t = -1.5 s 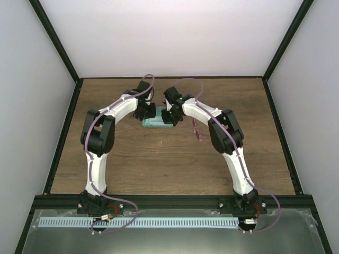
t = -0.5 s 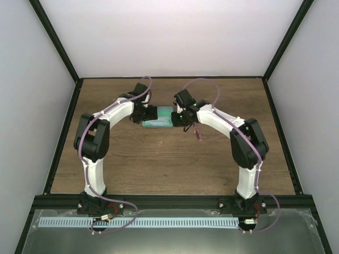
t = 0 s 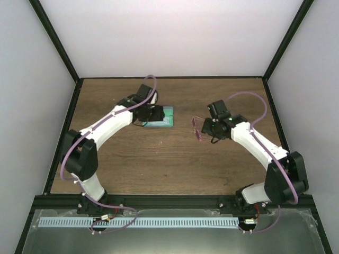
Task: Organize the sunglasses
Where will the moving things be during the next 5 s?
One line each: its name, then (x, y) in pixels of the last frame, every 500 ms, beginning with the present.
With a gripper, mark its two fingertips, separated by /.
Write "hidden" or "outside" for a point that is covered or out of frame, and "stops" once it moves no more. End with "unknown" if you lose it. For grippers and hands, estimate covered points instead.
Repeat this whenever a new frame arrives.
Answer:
pink sunglasses: (199, 129) (200, 129) (200, 129) (200, 129) (200, 129) (200, 128) (201, 125) (202, 121) stops
robot's left gripper: (154, 116)/(165, 116) (181, 122)/(188, 122) (186, 125)/(194, 125) (187, 126)/(194, 125) stops
robot's right gripper: (204, 128)/(215, 132) (217, 133)/(228, 140) (214, 131)/(219, 135) (212, 130)/(217, 134) (213, 129)/(218, 133) (212, 136)/(217, 140) (208, 130)/(213, 133) (200, 126)/(203, 127) (199, 124)/(209, 127) (208, 108)/(216, 111) (221, 115)/(225, 116)

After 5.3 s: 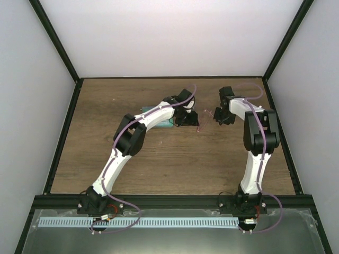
pink sunglasses: (204, 121) (200, 131) (200, 137) (200, 138) (198, 139) (198, 140) (199, 141) (199, 141) (198, 141) (200, 141) (203, 140)
robot's left gripper: (188, 125)/(197, 125) (188, 125)/(197, 125) (189, 125)/(198, 124) (179, 124)/(191, 125) (180, 137)/(184, 138) (188, 142)/(194, 144) (191, 141)/(197, 143) (186, 134)/(193, 136) (183, 131)/(191, 133) (181, 130)/(189, 131) (181, 130)/(188, 132)
robot's right gripper: (219, 121)/(223, 122) (210, 124)/(214, 125) (203, 124)/(208, 126) (207, 122)/(213, 124) (212, 134)/(218, 136) (208, 140)/(214, 141) (201, 141)/(206, 143) (204, 137)/(210, 139) (198, 130)/(205, 133) (197, 133)/(204, 136) (197, 130)/(207, 133)

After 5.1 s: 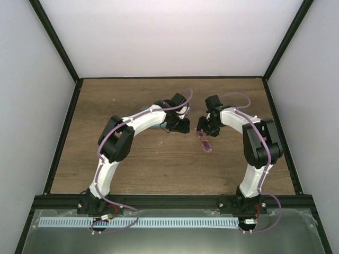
teal glasses case: (158, 117) (158, 117) (158, 117) (158, 117) (158, 117) (158, 117) (158, 120) (160, 123) stops
robot's left gripper: (181, 130)/(188, 132) (180, 130)/(188, 131) (178, 134)/(186, 135) (176, 129)/(184, 130) (143, 95)/(152, 94) (135, 107)/(144, 105) (138, 116)/(147, 114) (142, 124)/(151, 123) stops
robot's right gripper: (198, 130)/(207, 133) (201, 131)/(212, 133) (199, 134)/(206, 135) (197, 132)/(205, 133) (197, 135)/(205, 135) (197, 134)/(204, 134) (197, 135)/(204, 136) (196, 135)/(204, 135) (198, 140)/(204, 140) (199, 139)/(202, 139) (200, 137)/(200, 137)

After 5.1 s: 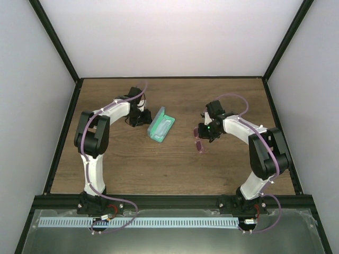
teal glasses case: (161, 125) (161, 125) (161, 125) (161, 125) (161, 125) (163, 126) (166, 127) (168, 128) stops
pink sunglasses: (198, 140) (198, 140) (198, 140) (196, 139) (183, 125) (175, 121) (172, 123) (169, 126) (170, 128) stops
robot's left gripper: (143, 124)/(152, 123) (143, 125)/(152, 123) (143, 125)/(152, 123) (143, 125)/(152, 123) (144, 126)/(153, 124) (149, 128)/(158, 126) stops
robot's right gripper: (200, 136)/(200, 136) (195, 136)/(204, 136) (194, 140)/(201, 140) (193, 139)/(197, 139) (177, 118)/(181, 120) (172, 120)/(175, 122) (168, 121)/(171, 123) (166, 124)/(169, 127) (166, 126)/(172, 130) (169, 124)/(177, 128) (173, 119)/(174, 119)

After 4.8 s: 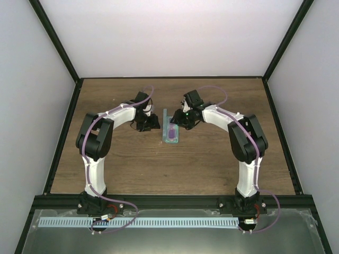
robot's left gripper: (151, 130)/(160, 128) (151, 130)/(160, 128) (151, 130)/(159, 128) (151, 130)/(159, 128) (152, 129)/(160, 127) (151, 128)/(160, 126) (151, 120)/(160, 118) (154, 121)/(163, 119) (158, 120)/(167, 119) (161, 126)/(171, 125) (156, 110)/(165, 109)
robot's right gripper: (171, 122)/(178, 125) (172, 116)/(172, 116) (173, 119)/(174, 119) (174, 116)/(175, 116) (173, 138)/(175, 138) (175, 129)/(179, 130) (186, 129)/(186, 129) (179, 130)/(179, 130) (177, 130)/(178, 131) (175, 132)/(175, 132) (178, 124)/(181, 125)

